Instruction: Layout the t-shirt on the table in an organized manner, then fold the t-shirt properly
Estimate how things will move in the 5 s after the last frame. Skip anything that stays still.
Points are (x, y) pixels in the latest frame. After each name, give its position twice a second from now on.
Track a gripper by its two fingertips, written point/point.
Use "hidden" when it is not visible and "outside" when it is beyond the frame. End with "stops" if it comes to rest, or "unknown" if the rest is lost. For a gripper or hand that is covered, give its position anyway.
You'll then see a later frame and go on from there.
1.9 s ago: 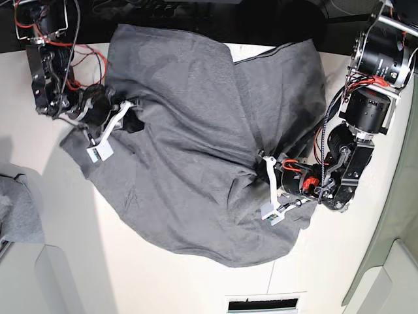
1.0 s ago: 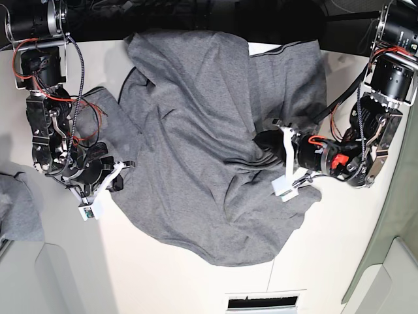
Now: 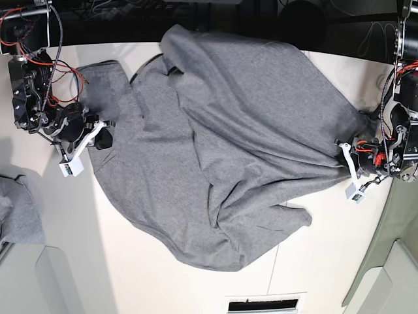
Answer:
grey t-shirt: (212, 137) (217, 131) (219, 130) (220, 134) (220, 137) (218, 137) (217, 133) (215, 133) (206, 136) stops
robot's left gripper: (336, 152)/(335, 151) (313, 184)/(312, 183) (313, 145)/(312, 144) (320, 121)/(319, 120) (342, 161)/(341, 160) (334, 163)/(333, 162) (322, 176)/(321, 175) (321, 179)/(320, 179) (286, 195)/(285, 194) (262, 212)/(261, 211) (285, 197)/(284, 197)
robot's right gripper: (113, 139)/(113, 139) (127, 114)/(127, 114) (127, 187)/(127, 187) (134, 173)/(134, 173) (107, 167)/(107, 167) (95, 140)/(95, 140) (117, 188)/(117, 188) (115, 176)/(114, 176) (95, 181)/(95, 181) (123, 199)/(123, 199) (94, 183)/(94, 183)

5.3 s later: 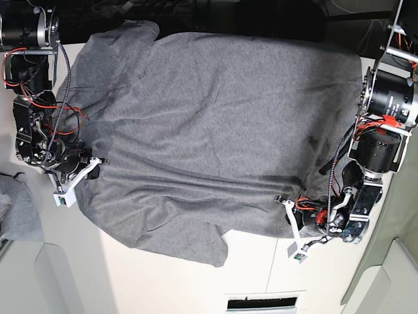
grey t-shirt: (206, 137) (210, 141) (214, 144) (199, 155) stops
robot's left gripper: (284, 216)/(283, 216) (322, 153)/(321, 152) (325, 152)/(324, 151) (298, 190)/(297, 190) (322, 191)/(317, 189) (352, 141)/(343, 136) (352, 106)/(344, 101) (352, 108)/(339, 102) (364, 106)/(348, 102) (353, 101)/(337, 96) (327, 89)/(326, 89)
robot's right gripper: (97, 181)/(97, 181) (91, 149)/(91, 149) (91, 135)/(90, 135) (79, 162)/(79, 162) (55, 178)/(55, 178) (30, 124)/(25, 123) (43, 84)/(35, 82) (68, 78)/(58, 75) (113, 77)/(103, 75) (114, 77)/(103, 75) (109, 73)/(108, 73)

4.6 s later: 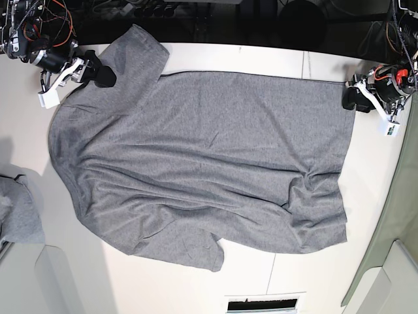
grey t-shirt: (197, 156) (197, 154) (198, 150) (200, 151) (205, 171) (207, 176) (208, 179) (208, 180) (206, 177) (199, 160) (193, 146)
robot's left gripper: (346, 98)/(332, 93) (330, 87)/(329, 87) (356, 97)/(355, 96) (373, 109)/(372, 108) (369, 130)/(368, 129) (351, 133)/(350, 133) (355, 155)/(354, 154) (360, 148)/(346, 146) (348, 141)/(335, 142) (335, 112)/(334, 112) (335, 85)/(333, 84)
robot's right gripper: (114, 77)/(103, 75) (104, 76)/(104, 75) (75, 74)/(74, 74) (62, 105)/(62, 105) (63, 149)/(63, 148) (95, 171)/(83, 170) (49, 161)/(39, 156) (69, 148)/(53, 142) (85, 152)/(70, 145) (63, 130)/(62, 129) (47, 91)/(45, 90)

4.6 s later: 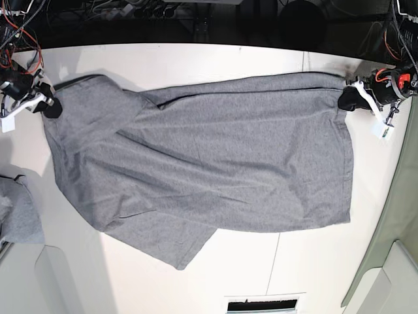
grey t-shirt: (197, 157) (192, 143) (188, 132) (188, 130) (188, 131) (188, 131) (188, 130) (180, 121) (176, 115) stops
robot's left gripper: (336, 105)/(334, 105) (335, 84)/(333, 84) (332, 110)/(321, 102) (341, 148)/(327, 140) (355, 178)/(341, 178) (335, 187)/(321, 191) (325, 186)/(324, 187) (329, 152)/(328, 152) (330, 143)/(329, 143) (330, 133)/(329, 133) (330, 133)/(329, 133)
robot's right gripper: (58, 119)/(56, 118) (47, 88)/(46, 88) (25, 122)/(14, 118) (49, 207)/(34, 203) (59, 176)/(46, 171) (68, 178)/(54, 173) (54, 180)/(53, 180) (42, 149)/(41, 149) (34, 190)/(22, 187) (62, 184)/(49, 181) (84, 186)/(84, 186)

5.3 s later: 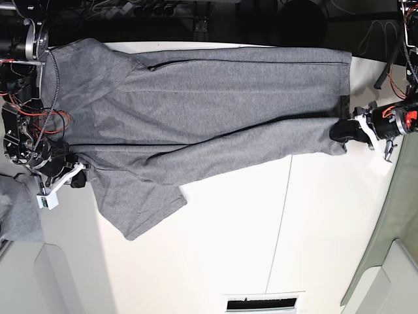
grey t-shirt: (179, 113) (172, 114) (170, 110) (171, 109) (170, 109) (174, 101) (180, 91) (180, 90) (181, 90) (184, 90) (180, 88)
robot's left gripper: (329, 139)/(328, 139) (338, 131)/(337, 130) (337, 116)/(336, 115) (337, 116)/(336, 115) (334, 115)/(333, 115) (334, 117)/(333, 116) (334, 114)/(333, 114) (333, 106)/(333, 106) (333, 107)/(332, 106) (333, 107)/(332, 106) (337, 107)/(329, 101)
robot's right gripper: (84, 189)/(84, 189) (51, 164)/(51, 164) (53, 178)/(38, 177) (86, 196)/(71, 195) (104, 187)/(102, 187) (56, 162)/(54, 162) (62, 117)/(47, 116) (55, 167)/(39, 163) (84, 150)/(83, 150) (65, 140)/(64, 141) (57, 96)/(44, 97)

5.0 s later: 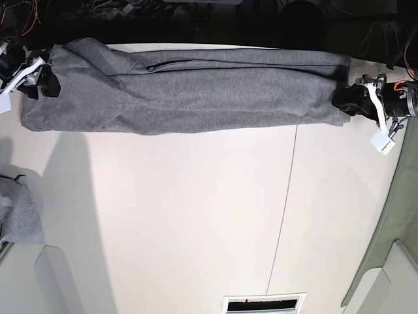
grey t-shirt: (180, 88) (182, 87) (182, 87) (184, 89) (199, 99) (213, 109) (211, 111) (197, 108) (187, 106) (190, 107) (193, 109)
robot's left gripper: (337, 107)/(329, 101) (353, 104)/(341, 96) (349, 97)/(333, 94) (347, 90)/(332, 89) (304, 82)/(301, 81) (351, 139)/(348, 138) (313, 159)/(311, 158) (238, 135)/(221, 121) (240, 138)/(223, 125) (251, 145)/(234, 134) (254, 146)/(238, 133)
robot's right gripper: (57, 96)/(44, 97) (39, 129)/(39, 129) (76, 91)/(76, 91) (83, 97)/(83, 97) (82, 99)/(82, 99) (70, 131)/(70, 131) (66, 127)/(66, 127) (78, 111)/(61, 112) (97, 78)/(80, 78) (122, 89)/(106, 86) (111, 100)/(110, 100)

